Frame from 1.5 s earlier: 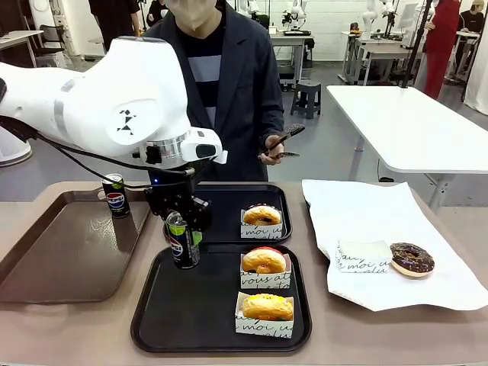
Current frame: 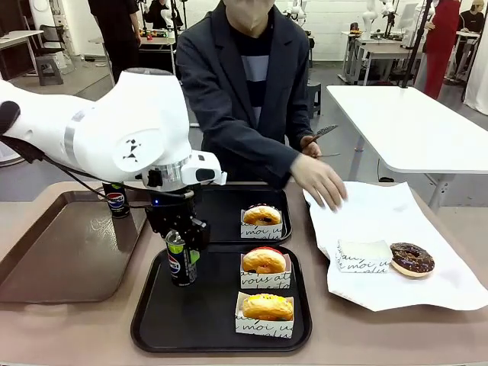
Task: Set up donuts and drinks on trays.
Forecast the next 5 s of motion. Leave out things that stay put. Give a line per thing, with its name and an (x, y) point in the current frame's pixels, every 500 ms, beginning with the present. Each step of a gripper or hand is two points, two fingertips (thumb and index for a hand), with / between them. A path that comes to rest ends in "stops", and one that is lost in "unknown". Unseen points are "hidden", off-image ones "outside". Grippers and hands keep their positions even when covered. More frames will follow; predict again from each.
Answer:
white paper donut holder: (364, 257) (350, 218) (336, 178) (236, 161) (215, 152) (212, 151) (212, 157) (218, 160) (223, 153) (222, 154) (236, 171)
chocolate sprinkle donut: (412, 259) (412, 259) (412, 259) (412, 259) (412, 259) (413, 262) (402, 251) (344, 190) (233, 117) (225, 136) (235, 162)
metal tongs: (317, 143) (320, 142) (323, 141) (346, 170) (385, 206) (398, 226) (390, 217) (349, 177) (263, 116) (260, 124) (274, 129)
hand on the left: (335, 191)/(346, 198) (328, 179)/(337, 190) (321, 167)/(329, 181) (225, 147)/(231, 161) (202, 138)/(205, 152) (198, 136)/(201, 150) (198, 142)/(201, 156) (203, 146)/(208, 161) (206, 141)/(212, 155) (205, 142)/(209, 154) (218, 159)/(222, 171)
hand on the right: (314, 144)/(316, 157) (316, 143)/(317, 156) (319, 142)/(319, 155) (342, 159)/(349, 166) (377, 192)/(385, 196) (387, 214)/(398, 212) (380, 209)/(392, 208) (342, 167)/(354, 172) (275, 117)/(277, 128) (271, 122)/(272, 135) (281, 129)/(280, 143)
robot's left gripper: (194, 260)/(175, 251) (195, 267)/(175, 256) (201, 267)/(174, 250) (204, 249)/(174, 231) (184, 245)/(152, 227) (178, 248)/(145, 230) (179, 248)/(146, 230) (146, 205)/(109, 203) (56, 200)/(11, 206) (45, 206)/outside (48, 204)/(2, 212)

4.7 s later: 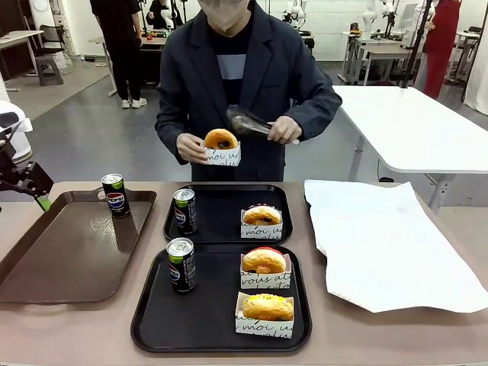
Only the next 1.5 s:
white paper donut holder: (222, 154) (245, 182) (259, 198) (259, 198)
chocolate sprinkle donut: (221, 143) (244, 174) (258, 192) (258, 192)
metal tongs: (258, 127) (284, 130) (294, 133) (284, 136)
hand on the left: (204, 143)/(208, 154) (227, 171)/(232, 183) (220, 186)/(221, 197) (178, 183)/(172, 193)
hand on the right: (270, 124)/(271, 138) (289, 132)/(287, 146) (295, 138)/(291, 151) (285, 140)/(281, 153)
robot's left gripper: (45, 208)/outside (42, 185)/(4, 205) outside outside

